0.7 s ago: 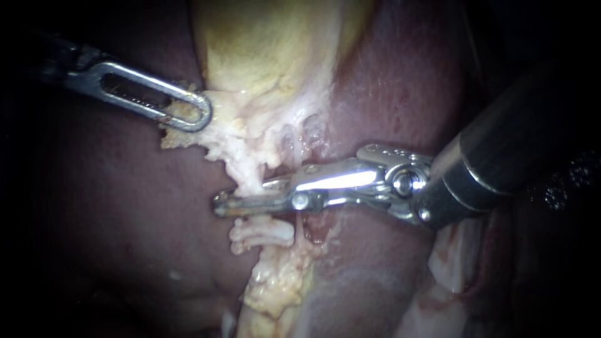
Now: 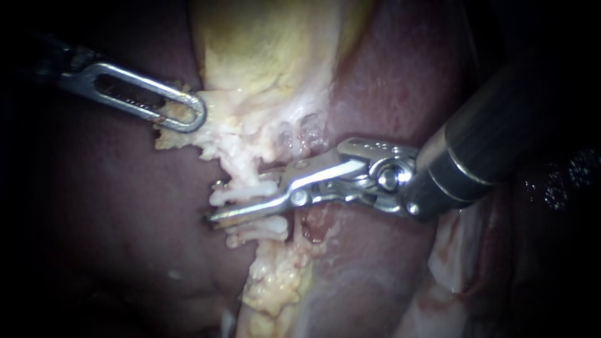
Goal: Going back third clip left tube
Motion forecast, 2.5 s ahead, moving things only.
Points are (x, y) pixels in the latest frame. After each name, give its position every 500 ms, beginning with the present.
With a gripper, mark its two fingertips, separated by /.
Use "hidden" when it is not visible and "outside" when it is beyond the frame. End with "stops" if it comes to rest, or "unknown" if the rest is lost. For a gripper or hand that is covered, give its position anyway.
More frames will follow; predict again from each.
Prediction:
white surgical clip: (243, 192) (243, 175) (229, 178) (227, 177) (233, 177) (238, 176)
pale duct tissue: (246, 188) (245, 183) (235, 184) (234, 184) (239, 184) (244, 185)
left gripper: (204, 115)/(199, 120) (199, 118)/(195, 122) (191, 112)/(186, 117) (186, 103)/(181, 109) (194, 102)/(189, 107) (202, 100)/(198, 106)
right gripper: (215, 186)/(207, 221) (219, 167)/(215, 206) (239, 160)/(234, 201) (287, 146)/(285, 198) (312, 153)/(311, 210) (336, 160)/(338, 221)

